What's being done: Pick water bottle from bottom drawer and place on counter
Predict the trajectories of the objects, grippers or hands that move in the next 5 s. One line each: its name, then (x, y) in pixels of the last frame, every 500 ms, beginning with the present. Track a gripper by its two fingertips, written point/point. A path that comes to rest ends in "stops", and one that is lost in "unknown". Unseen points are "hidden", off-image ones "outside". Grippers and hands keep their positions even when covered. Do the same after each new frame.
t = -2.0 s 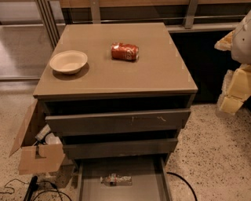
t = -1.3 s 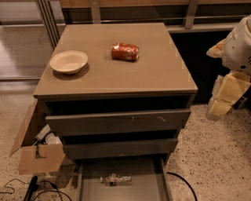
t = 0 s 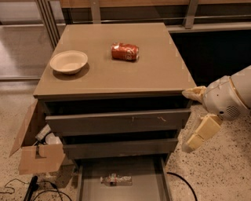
robot gripper: (182, 93)/(186, 150) (180, 109)/(180, 164) (173, 131)/(169, 184) (165, 146)/(158, 198) (158, 146)/(152, 196) (153, 145)/(146, 194) (150, 148)/(140, 198) (146, 145)/(134, 194) (147, 143)/(135, 187) (148, 140)/(138, 180) (150, 136)/(140, 173)

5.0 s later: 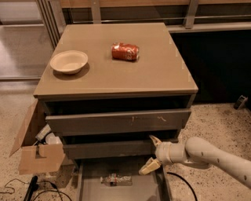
robot gripper: (150, 136)/(140, 173) (147, 140)/(139, 178) (146, 148)/(140, 189) (147, 157)/(143, 196) (147, 161)/(144, 199) (141, 162)/(136, 199) (136, 164)/(127, 199) (132, 165)/(123, 199) (127, 164)/(119, 198) (125, 163)/(117, 197) (122, 162)/(116, 196)

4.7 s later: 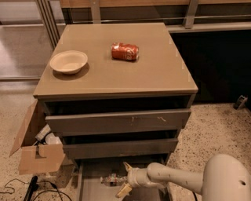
clear plastic water bottle: (117, 180) (117, 180) (117, 180) (117, 180) (116, 179) (116, 179) (116, 179) (116, 179) (121, 180) (128, 179) (137, 170)
robot gripper: (124, 163)/(117, 196) (121, 162)/(116, 195) (121, 163)/(116, 195) (119, 166)/(116, 191) (117, 171)/(115, 185) (117, 171)/(115, 185) (116, 172)/(114, 185) (116, 173)/(115, 185) (122, 174)/(120, 187) (129, 172)/(128, 186) (138, 163)/(137, 177)

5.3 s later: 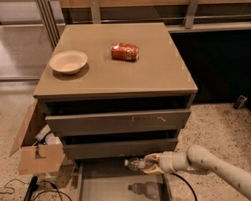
clear plastic water bottle: (144, 164) (144, 163) (145, 162) (147, 157) (153, 144) (151, 139) (149, 122) (149, 96) (149, 82) (139, 72) (133, 66)
robot gripper: (145, 157)/(144, 172) (145, 155)/(145, 171) (145, 153)/(146, 170) (147, 146)/(149, 165) (153, 132)/(154, 153) (151, 127)/(154, 148) (149, 109)/(153, 131) (150, 83)/(153, 105) (150, 69)/(151, 93) (139, 59)/(142, 81) (133, 54)/(135, 75)

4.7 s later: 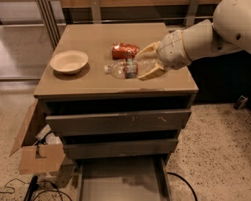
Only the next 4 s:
clear plastic water bottle: (136, 68) (132, 64) (131, 63) (131, 64) (131, 66) (131, 70) (133, 73) (133, 70) (134, 66)
robot gripper: (135, 57)/(138, 78) (131, 53)/(134, 73) (129, 52)/(131, 71) (129, 53)/(131, 71) (129, 56)/(131, 73) (130, 59)/(131, 75) (131, 61)/(132, 77) (132, 56)/(134, 79) (137, 44)/(140, 86)

